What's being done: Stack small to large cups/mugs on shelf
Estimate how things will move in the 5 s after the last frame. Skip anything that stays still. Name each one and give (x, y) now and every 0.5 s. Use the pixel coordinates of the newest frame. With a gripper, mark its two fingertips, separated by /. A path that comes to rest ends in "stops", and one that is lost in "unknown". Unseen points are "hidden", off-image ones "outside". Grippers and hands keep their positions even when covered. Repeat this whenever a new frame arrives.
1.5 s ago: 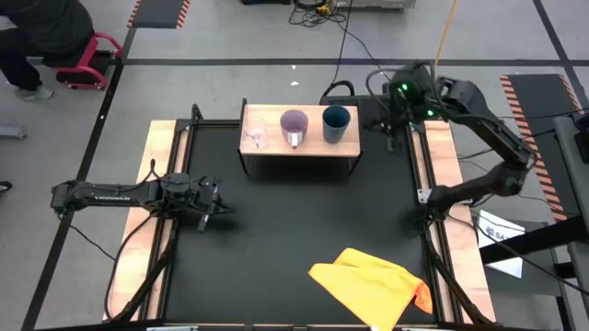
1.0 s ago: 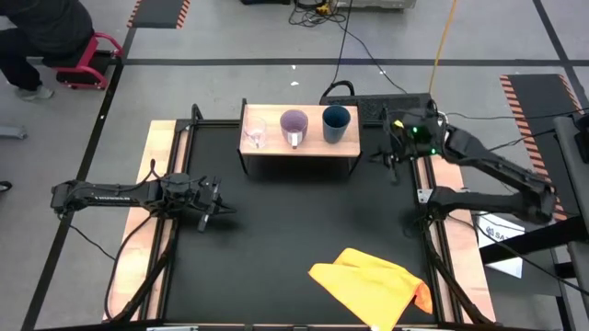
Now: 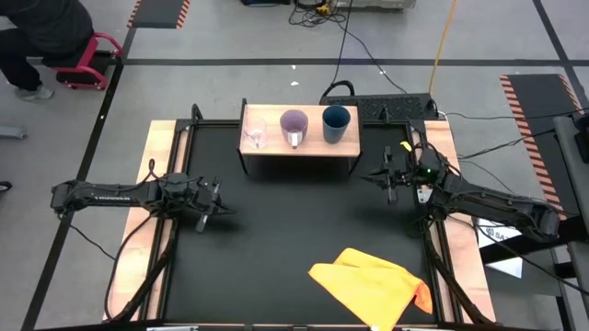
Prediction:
right gripper: (360, 177)/(360, 178) (360, 178)/(360, 180) (361, 180)/(361, 182) (362, 196)/(362, 198) (365, 210)/(366, 212) (367, 210)/(368, 212) (368, 207)/(368, 209) (366, 201)/(366, 203) (365, 195)/(365, 197) stops

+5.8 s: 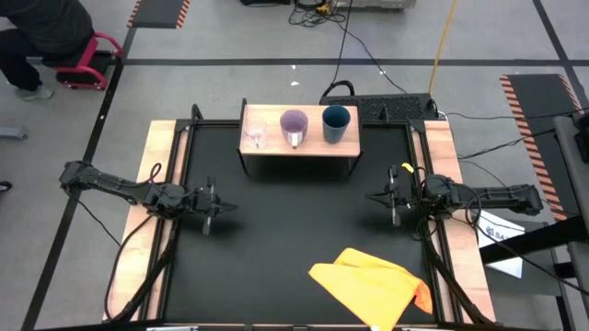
left gripper: (237, 206)/(237, 208) (237, 206)/(237, 208) (237, 207)/(237, 209) (238, 199)/(238, 201) (239, 191)/(239, 193) (239, 193)/(239, 195) stops
right gripper: (364, 195)/(364, 197) (364, 195)/(364, 197) (364, 195)/(364, 197) (364, 195)/(364, 197) (364, 195)/(364, 197) (366, 200)/(366, 202) (368, 210)/(368, 212) (369, 211)/(369, 213) (367, 207)/(367, 209) (365, 199)/(365, 201) (362, 195)/(362, 197)

